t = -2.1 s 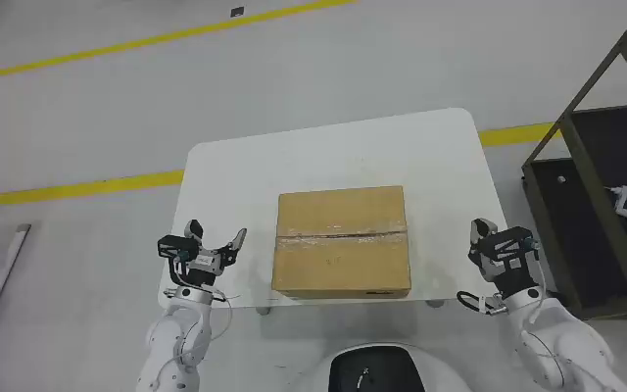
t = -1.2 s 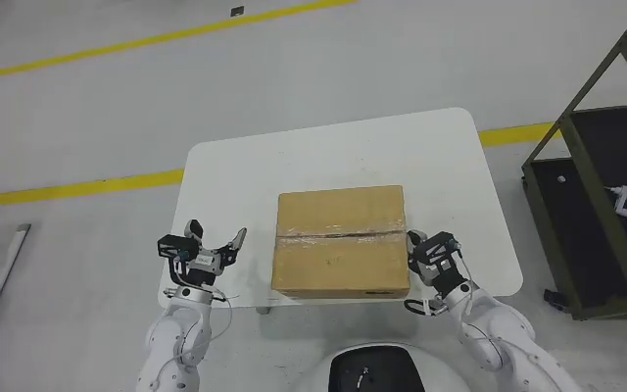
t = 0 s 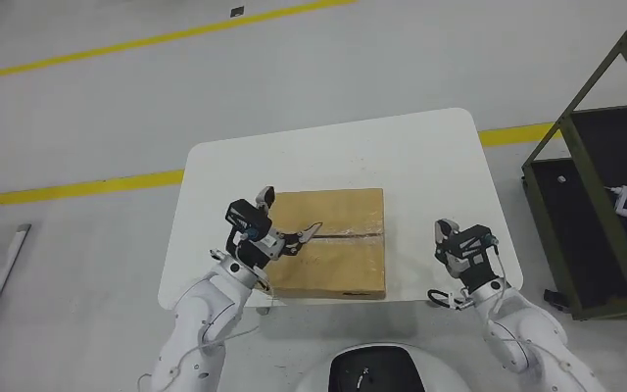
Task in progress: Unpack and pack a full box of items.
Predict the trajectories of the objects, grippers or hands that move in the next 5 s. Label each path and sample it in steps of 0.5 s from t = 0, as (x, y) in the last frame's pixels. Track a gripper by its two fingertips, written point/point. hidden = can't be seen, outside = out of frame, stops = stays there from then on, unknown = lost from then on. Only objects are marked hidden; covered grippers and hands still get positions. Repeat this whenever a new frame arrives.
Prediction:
robot's left gripper: (268, 187)/(323, 227) (288, 191)/(340, 237) (332, 205)/(366, 246) (354, 217)/(380, 264) (361, 217)/(381, 254) (366, 220)/(379, 247) (370, 227)/(377, 240) (368, 227)/(369, 227) (361, 213)/(381, 254) (353, 205)/(380, 260) (356, 200)/(384, 255)
robot's right gripper: (435, 222)/(436, 221) (453, 225)/(453, 225) (455, 230)/(455, 230) (464, 230)/(465, 230) (467, 227)/(467, 227) (467, 226)/(467, 226) (467, 225)/(468, 225) (466, 223)/(466, 223) (465, 223)/(465, 223) (469, 222)/(469, 222) (470, 221)/(470, 220)

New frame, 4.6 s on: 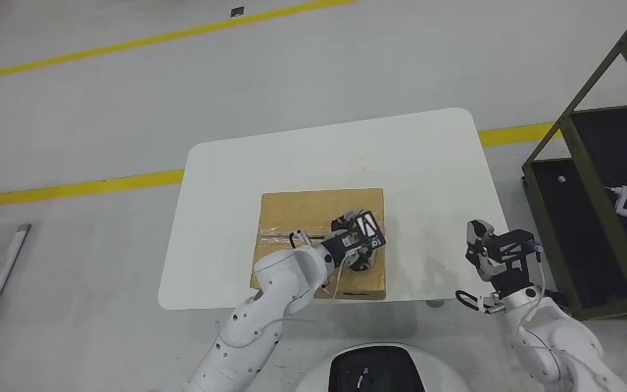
clear packing tape strip: (320, 236) (320, 236) (320, 236) (318, 234) (306, 230) (279, 216) (253, 203) (216, 205) (204, 217) (219, 230) (230, 239)
robot's left gripper: (354, 205)/(381, 260) (356, 199)/(384, 254) (368, 213)/(382, 243) (373, 222)/(373, 223) (359, 210)/(360, 210) (306, 184)/(306, 184) (234, 173)/(235, 174) (165, 171)/(166, 171) (138, 183)/(138, 183) (107, 202)/(146, 206) (139, 188)/(201, 203)
robot's right gripper: (468, 222)/(469, 221) (470, 220)/(471, 220) (471, 220)/(472, 220) (469, 220)/(470, 220) (455, 205)/(455, 205) (392, 207)/(392, 206) (371, 210)/(371, 210) (367, 211)/(368, 210) (369, 211)/(369, 211) (368, 211)/(368, 211) (377, 204)/(377, 203)

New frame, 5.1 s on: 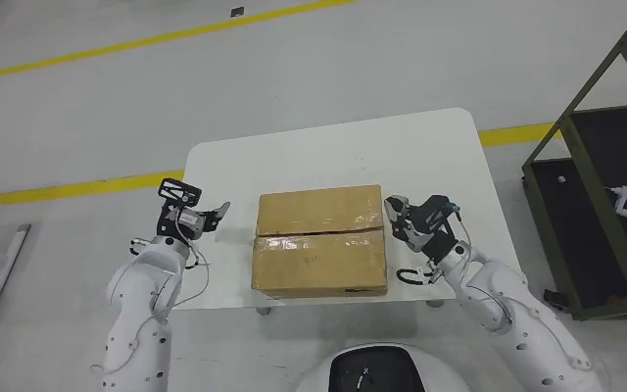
cardboard box: (320, 241) (320, 241) (320, 241) (320, 241) (321, 235) (321, 226) (320, 219) stops
robot's left gripper: (173, 184)/(231, 205) (284, 191)/(325, 238) (295, 195)/(330, 243) (292, 182)/(324, 229) (298, 170)/(315, 193) (285, 108)/(318, 157) (294, 114)/(318, 161) (290, 110)/(323, 156) (250, 151)/(302, 188) (226, 174)/(281, 208) (227, 175)/(282, 209)
robot's right gripper: (384, 200)/(384, 200) (427, 200)/(427, 200) (434, 204)/(434, 204) (432, 204)/(432, 204) (430, 203)/(431, 203) (431, 205)/(431, 205) (433, 203)/(434, 202) (434, 199)/(435, 199) (416, 224)/(416, 224) (410, 232)/(410, 231) (394, 230)/(394, 229)

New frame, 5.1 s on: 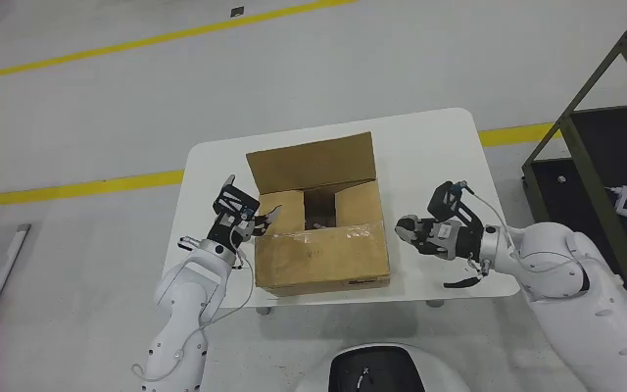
cardboard box: (320, 219) (320, 219) (320, 219) (320, 219) (319, 220) (318, 222) (317, 220) (314, 216) (313, 214) (317, 233) (317, 233)
robot's left gripper: (227, 175)/(282, 209) (227, 175)/(282, 209) (227, 175)/(282, 209) (225, 177)/(282, 210) (220, 191)/(276, 228) (220, 191)/(276, 228) (220, 191)/(276, 228) (230, 188)/(284, 229) (249, 199)/(292, 250) (255, 201)/(296, 256) (255, 209)/(293, 267)
robot's right gripper: (394, 230)/(394, 229) (395, 226)/(395, 226) (382, 222)/(384, 219) (379, 225)/(385, 212) (369, 235)/(375, 221) (362, 252)/(366, 238) (368, 266)/(368, 260) (368, 250)/(368, 250) (370, 256)/(371, 231) (389, 235)/(395, 192) (358, 216)/(359, 216)

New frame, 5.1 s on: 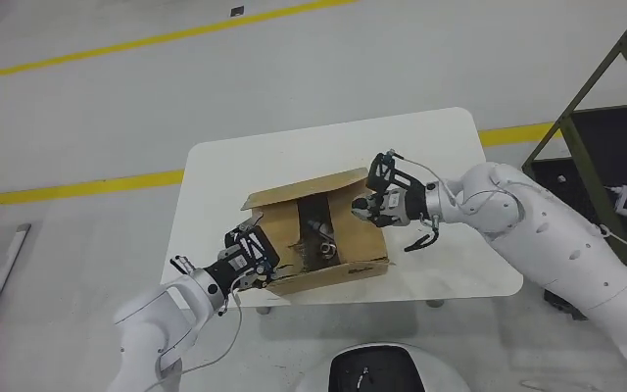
cardboard box: (317, 233) (315, 227) (315, 215) (315, 213) (315, 213) (315, 213) (315, 213) (315, 213) (315, 213) (315, 219) (315, 227)
robot's left gripper: (254, 210)/(292, 269) (247, 211)/(286, 268) (246, 212)/(285, 269) (242, 208)/(283, 262) (246, 207)/(285, 262) (242, 209)/(282, 264) (241, 207)/(281, 263) (241, 207)/(281, 262) (240, 208)/(281, 265) (243, 209)/(283, 266) (237, 208)/(279, 264)
robot's right gripper: (352, 212)/(352, 211) (337, 175)/(337, 174) (342, 154)/(342, 153) (341, 153)/(341, 153) (335, 155)/(336, 154) (335, 160)/(335, 159) (330, 161)/(330, 161) (338, 213)/(338, 212) (340, 243)/(340, 243) (337, 251)/(337, 250) (347, 276)/(347, 275)

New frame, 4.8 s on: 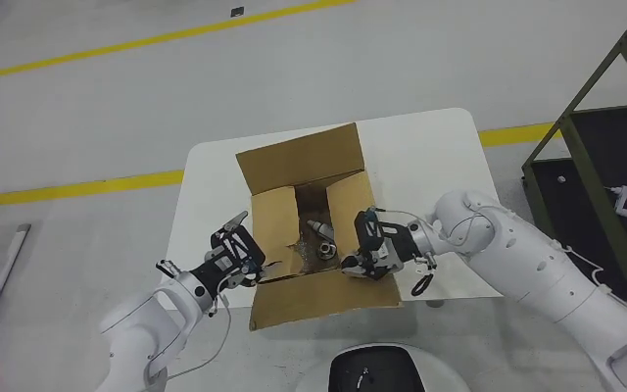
clear plastic bottle: (299, 251) (299, 251) (295, 251) (291, 251) (288, 251) (288, 251) (288, 251) (294, 248) (300, 247) (307, 248) (312, 248)
small white bottle: (323, 230) (323, 230) (320, 232) (317, 234) (315, 235) (315, 235) (315, 235) (321, 233) (327, 233) (333, 234) (338, 234)
robot's left gripper: (239, 209)/(281, 265) (237, 208)/(280, 263) (238, 208)/(280, 263) (239, 209)/(282, 263) (257, 214)/(295, 262) (262, 215)/(300, 262) (265, 215)/(301, 253) (276, 224)/(276, 225) (272, 213)/(273, 213) (215, 195)/(264, 221) (189, 199)/(240, 231)
robot's right gripper: (342, 272)/(342, 271) (346, 261)/(346, 260) (394, 194)/(394, 193) (372, 232)/(373, 232) (378, 205)/(378, 205) (366, 203)/(366, 203) (353, 220)/(353, 220) (350, 215)/(351, 215) (357, 204)/(357, 203) (359, 208)/(359, 207) (363, 211)/(363, 211)

